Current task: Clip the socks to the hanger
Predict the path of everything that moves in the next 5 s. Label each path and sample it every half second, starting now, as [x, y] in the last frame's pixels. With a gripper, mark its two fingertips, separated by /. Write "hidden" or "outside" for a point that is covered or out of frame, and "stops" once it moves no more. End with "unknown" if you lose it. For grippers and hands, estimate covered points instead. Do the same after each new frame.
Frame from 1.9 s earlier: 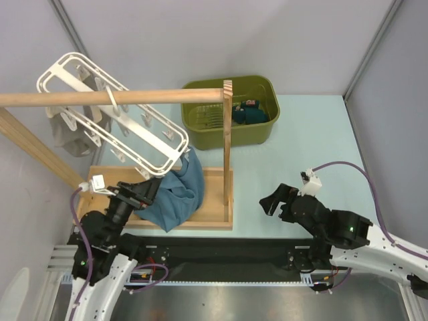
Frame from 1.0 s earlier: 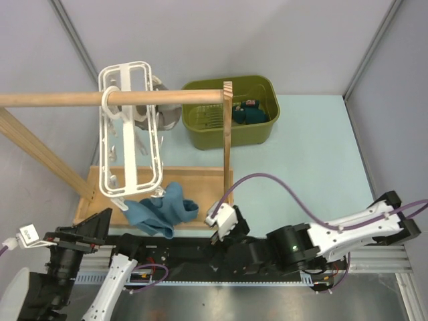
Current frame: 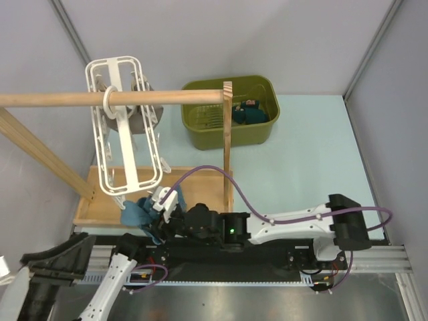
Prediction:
white plastic clip hanger: [124, 126] [117, 118] [116, 119] [115, 120] [113, 124] [111, 127] [117, 124] [120, 123] [119, 120] [119, 118] [125, 118]
blue cloth: [151, 212] [129, 204] [128, 199] [124, 195] [107, 196] [95, 198] [112, 200] [124, 204] [128, 208] [128, 209] [123, 209]
grey sock: [134, 112] [155, 111] [169, 115] [180, 119] [175, 123] [172, 126] [174, 120] [176, 113] [159, 108] [159, 107] [183, 115]
robot's left gripper: [86, 232]/[93, 235] [114, 219]/[125, 215] [126, 216]/[140, 203] [135, 199]/[136, 197] [120, 193]/[120, 193] [80, 202]/[88, 189] [97, 211]/[104, 198] [119, 211]/[122, 206] [114, 206]/[115, 205] [113, 220]/[113, 225] [100, 214]/[102, 217]
robot's right gripper: [142, 225]/[150, 213] [112, 184]/[113, 184] [112, 180]/[112, 179] [110, 186]/[112, 185] [132, 199]/[150, 181] [198, 206]/[215, 188] [185, 195]/[201, 180] [163, 170]/[172, 160] [152, 182]/[159, 172] [139, 201]/[143, 192] [106, 207]/[112, 200]

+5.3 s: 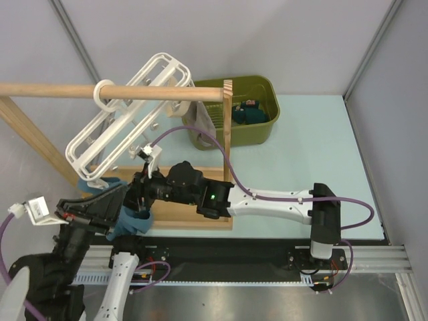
white plastic clip hanger: [128, 118] [122, 117] [119, 115] [119, 117] [120, 119] [120, 119] [118, 119] [118, 123] [120, 124] [123, 117] [127, 113]
grey sock: [196, 119] [179, 112] [169, 104] [173, 107] [175, 110] [172, 109] [163, 109] [173, 113] [180, 113] [180, 105] [176, 104]
robot's left gripper: [121, 184]/[123, 185] [119, 178]/[123, 178] [116, 178]/[121, 178] [117, 177]/[122, 177] [113, 181]/[118, 182] [112, 186]/[117, 188] [115, 187]/[120, 189] [116, 194]/[120, 197] [129, 186]/[132, 186] [129, 184]/[136, 182] [118, 181]/[129, 179]
robot's right gripper: [113, 199]/[120, 192] [140, 182]/[151, 170] [135, 180]/[144, 164] [133, 177]/[142, 161] [128, 180]/[135, 165] [126, 179]/[133, 164] [125, 179]/[128, 172] [120, 182]/[122, 178] [124, 183]/[127, 179] [135, 181]/[138, 177] [144, 177]/[147, 173]

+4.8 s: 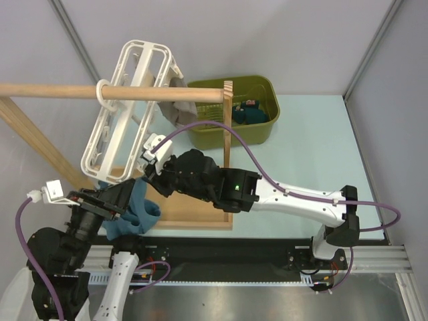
white plastic clip hanger: [128, 112] [124, 114] [120, 116] [122, 116] [120, 117] [120, 118] [120, 119] [119, 121] [120, 126] [120, 126] [131, 120]
blue cloth: [130, 210] [126, 210] [123, 209] [122, 209] [123, 211] [123, 211] [122, 211] [120, 211] [114, 211] [114, 212] [120, 211]
grey sock: [177, 103] [175, 106] [174, 110] [180, 109] [174, 108] [176, 109] [177, 110] [178, 112] [184, 119] [187, 123] [198, 122]
robot's left gripper: [123, 181]/[132, 178] [114, 181]/[125, 177] [108, 181]/[120, 177] [106, 181]/[119, 177] [101, 183]/[114, 180] [101, 184]/[114, 180] [101, 184]/[114, 180] [98, 186]/[111, 184] [100, 197]/[107, 200] [126, 176]/[129, 179] [131, 165]/[136, 166]
robot's right gripper: [143, 177]/[146, 173] [144, 183]/[152, 171] [157, 172]/[170, 151] [141, 159]/[153, 138] [135, 154]/[144, 138] [133, 152]/[141, 140] [133, 151]/[138, 142] [134, 150]/[137, 147] [128, 159]/[131, 155] [132, 166]/[135, 162] [141, 167]/[144, 163]

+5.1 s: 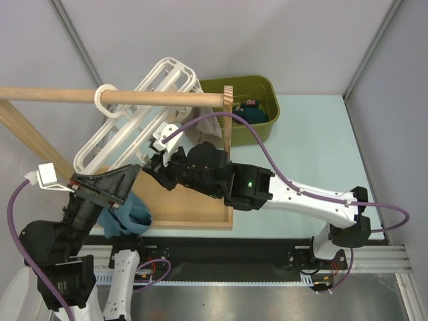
white plastic clip hanger: [135, 118] [143, 118] [142, 119] [142, 116] [142, 116] [142, 115] [141, 111] [140, 110] [140, 110] [141, 108] [146, 103]
blue cloth: [122, 210] [124, 209] [122, 208] [121, 206] [121, 205] [121, 204] [120, 200] [120, 199] [120, 199] [120, 198] [123, 195]
grey sock: [202, 122] [213, 127] [208, 128] [204, 128] [204, 128] [204, 128] [206, 128] [206, 130] [207, 131] [207, 130] [207, 127]
robot's left gripper: [132, 164]/[137, 164] [133, 161]/[139, 160] [133, 159]/[139, 158] [134, 149]/[142, 149] [134, 148]/[142, 148] [137, 147]/[142, 147] [135, 142]/[139, 141] [134, 142]/[138, 141] [134, 143]/[137, 142] [135, 143]/[139, 142] [144, 137]/[147, 137]
robot's right gripper: [144, 167]/[146, 163] [145, 169]/[148, 165] [141, 170]/[143, 167] [141, 164]/[143, 160] [140, 163]/[142, 160] [140, 163]/[142, 160] [145, 191]/[163, 166] [226, 179]/[226, 178] [258, 128]/[262, 128] [255, 98]/[265, 99] [241, 90]/[254, 93]

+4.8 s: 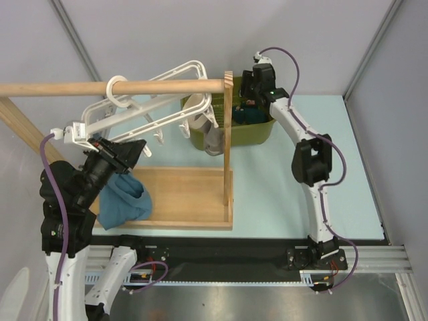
white plastic clip hanger: [146, 104] [148, 101] [148, 98] [148, 99] [148, 99] [148, 100] [149, 101] [150, 101] [150, 99] [153, 96] [154, 96]
dark teal sock with red and white pattern: [253, 112] [253, 112] [253, 111] [253, 109] [253, 108] [256, 107] [264, 119] [272, 163] [233, 189] [196, 187] [181, 172]
robot's left gripper: [141, 141]/[144, 140] [144, 135]/[147, 134] [143, 134]/[146, 133] [143, 135]/[146, 134] [144, 136]/[146, 135] [144, 137]/[147, 136] [145, 139]/[148, 139] [146, 138]/[149, 137] [147, 137]/[150, 136] [151, 137]/[153, 135] [154, 137]/[155, 135]
robot's right gripper: [241, 89]/[253, 91] [244, 96]/[256, 98] [244, 102]/[254, 104] [247, 105]/[247, 105] [251, 88]/[251, 88] [250, 93]/[250, 93] [256, 106]/[256, 106] [270, 154]/[270, 154] [232, 204]/[232, 204] [196, 188]/[196, 188] [181, 172]/[181, 172]

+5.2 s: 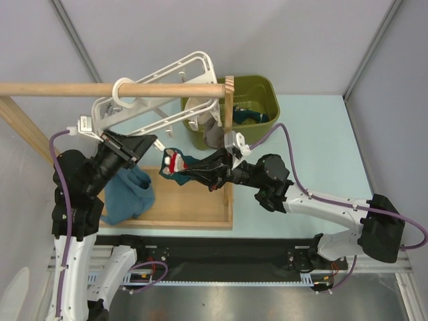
white plastic clip hanger: [154, 97] [156, 98] [156, 99] [156, 98] [156, 98] [156, 97] [156, 96] [156, 96] [152, 101] [143, 111] [136, 117]
blue cloth: [127, 191] [127, 191] [128, 191] [128, 191] [128, 191] [128, 191] [128, 191] [128, 191] [125, 195] [121, 199] [118, 201]
grey sock: [209, 124] [209, 124] [210, 124] [210, 124] [210, 123] [210, 123] [210, 121] [210, 120] [207, 120] [202, 121] [199, 122]
dark teal sock with red and white pattern: [179, 167] [182, 160] [182, 162] [180, 162] [179, 159] [178, 158] [173, 156] [171, 155] [168, 155] stops
robot's left gripper: [154, 138]/[156, 136] [155, 139]/[156, 138] [156, 140]/[157, 138] [156, 139]/[157, 138] [155, 139]/[157, 138] [156, 139]/[157, 137] [155, 139]/[157, 137] [155, 139]/[157, 137] [159, 149]/[163, 143] [153, 157]/[162, 148] [131, 160]/[142, 153]
robot's right gripper: [180, 168]/[180, 168] [184, 160]/[184, 160] [183, 164]/[183, 164] [181, 164]/[181, 164] [180, 159]/[180, 159] [180, 160]/[180, 160] [175, 158]/[175, 158] [172, 155]/[172, 155] [169, 156]/[169, 156] [168, 157]/[168, 157] [166, 161]/[166, 161]

